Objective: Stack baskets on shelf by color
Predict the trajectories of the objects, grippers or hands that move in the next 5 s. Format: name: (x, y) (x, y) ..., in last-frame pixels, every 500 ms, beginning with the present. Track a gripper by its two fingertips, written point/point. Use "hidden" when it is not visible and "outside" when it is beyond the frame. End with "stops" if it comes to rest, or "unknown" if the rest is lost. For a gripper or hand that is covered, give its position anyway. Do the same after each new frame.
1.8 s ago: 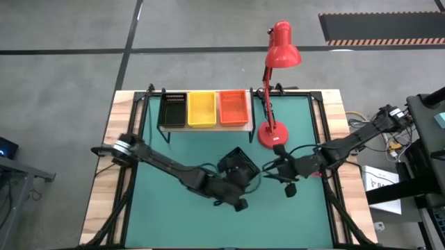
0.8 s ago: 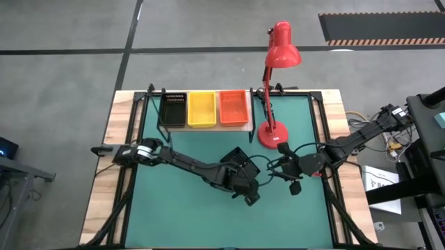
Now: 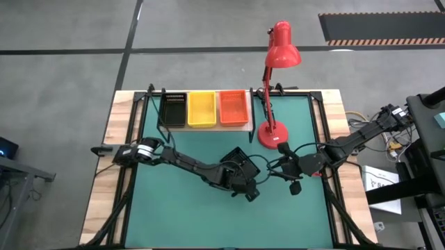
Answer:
black plastic basket: (239, 166) (239, 164) (239, 165) (214, 150) (189, 129) (172, 110) (168, 104) (169, 105) (171, 107) stops
robot's left gripper: (250, 174)/(254, 181) (250, 177)/(251, 178) (246, 178)/(246, 179) (212, 171)/(212, 171) (187, 148)/(187, 148) (171, 124)/(171, 124) (171, 122)/(171, 122) stops

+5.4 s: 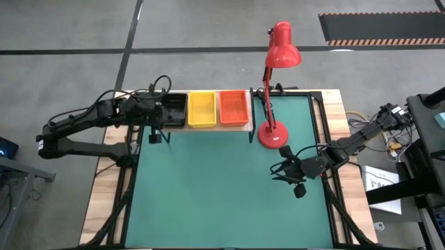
robot's left gripper: (173, 118)/(173, 120) (174, 115)/(174, 118) (178, 112)/(178, 115) (180, 113)/(180, 117) (180, 114)/(180, 117) (180, 116)/(180, 120) (191, 124)/(191, 128) (196, 154)/(195, 157) (187, 149)/(187, 150) (180, 148)/(180, 148) (173, 147)/(173, 147)
robot's right gripper: (272, 178)/(271, 175) (272, 178)/(271, 175) (272, 178)/(271, 175) (272, 178)/(271, 175) (272, 178)/(271, 175) (272, 178)/(271, 175) (272, 178)/(271, 175) (267, 178)/(266, 175) (266, 165)/(266, 163) (277, 161)/(276, 158) (285, 156)/(285, 153)

